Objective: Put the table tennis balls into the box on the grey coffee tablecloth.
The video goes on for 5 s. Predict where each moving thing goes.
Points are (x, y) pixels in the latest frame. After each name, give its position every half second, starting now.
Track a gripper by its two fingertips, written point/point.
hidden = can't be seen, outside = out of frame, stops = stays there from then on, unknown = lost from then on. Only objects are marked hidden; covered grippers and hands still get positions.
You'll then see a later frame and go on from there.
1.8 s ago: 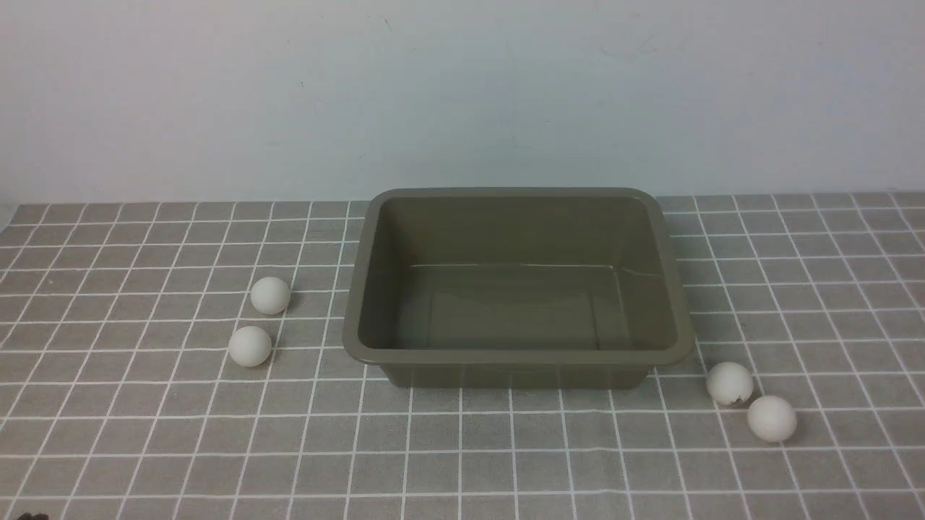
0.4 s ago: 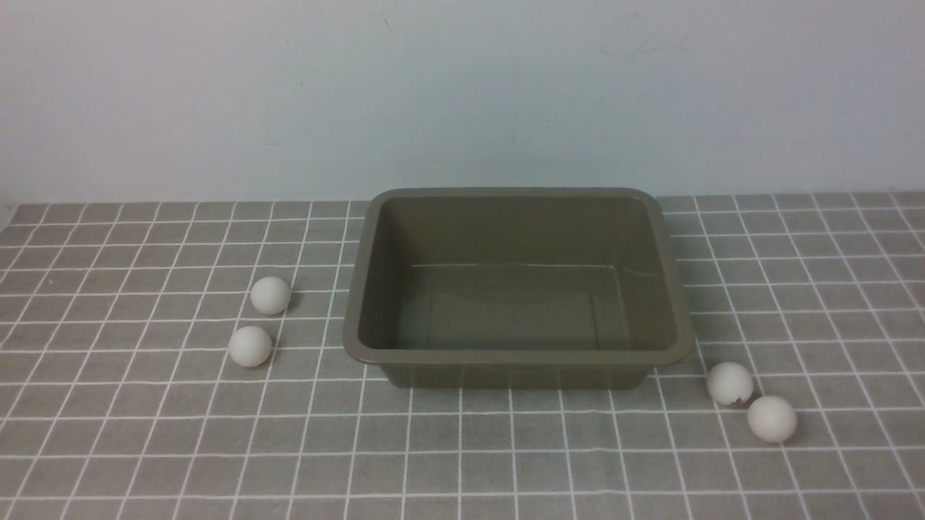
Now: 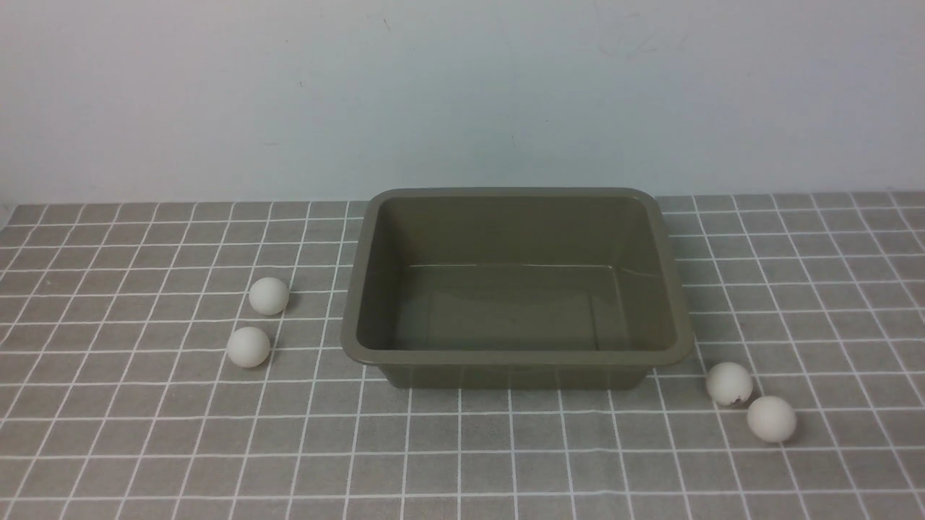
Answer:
white table tennis ball: (250, 347) (250, 347) (250, 347) (250, 347) (250, 347) (248, 347) hidden hidden hidden (517, 319) (548, 314)
white table tennis ball: (270, 295) (270, 295) (270, 295) hidden hidden (270, 295) (270, 295) (270, 295) (270, 295) (271, 295) (292, 294)
white table tennis ball: (772, 419) (772, 419) (772, 419) (772, 419) (772, 419) (774, 419) (789, 365) (636, 291) (555, 277) (508, 276) (487, 263)
robot's left gripper: outside (68, 391)/(68, 391) (201, 353)/(201, 353) (220, 306)/(262, 311) (226, 322)/(285, 328) (229, 353)/(285, 357) (234, 351)/(267, 353) (412, 277)/(443, 286) (276, 178)/(300, 184) (221, 278)/(242, 277) (268, 303)/(318, 307)
robot's right gripper: outside outside outside (859, 413)/(905, 417) (766, 412)/(837, 415) (759, 410)/(827, 413) (779, 412)/(821, 416) (605, 236)/(642, 233) (761, 213)/(791, 206) (752, 325)/(787, 330) (706, 388)/(751, 394)

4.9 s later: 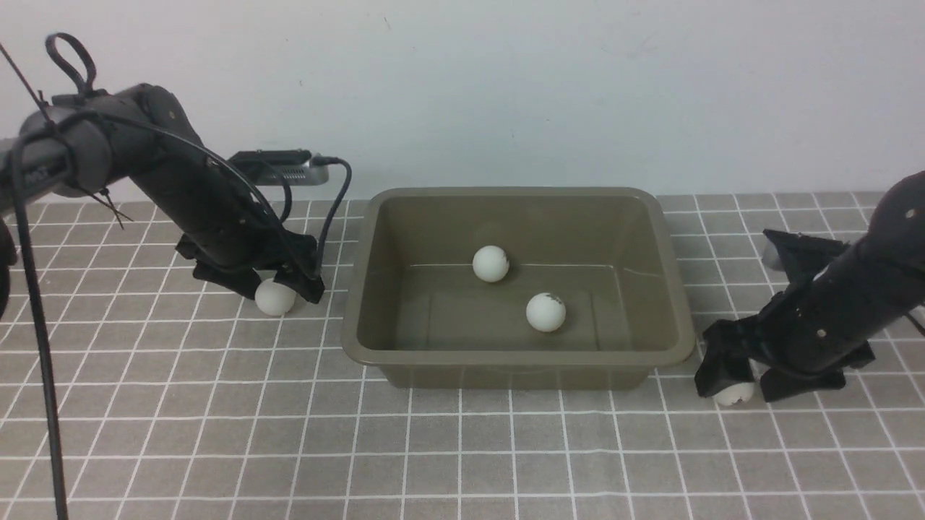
white table tennis ball: (545, 312) (562, 321) (580, 331) (555, 328) (533, 325) stops
white table tennis ball: (275, 295) (360, 290) (445, 285) (470, 335) (493, 332) stops
white table tennis ball: (733, 384) (650, 342) (568, 300) (550, 296) (532, 293) stops
white table tennis ball: (490, 263) (477, 264) (464, 264) (475, 268) (487, 270) (496, 272) stops
robot's left gripper: (260, 291)/(316, 296) (245, 247)/(277, 251) (431, 278)/(467, 290) (243, 76)/(246, 77) (105, 359)/(105, 359) (80, 425)/(80, 425) (80, 427)/(80, 427) (35, 477)/(35, 477) outside stops
robot's right gripper: (705, 383)/(762, 392) (744, 303)/(785, 310) (576, 288)/(625, 283) (851, 17)/(853, 17) outside outside outside outside outside outside outside

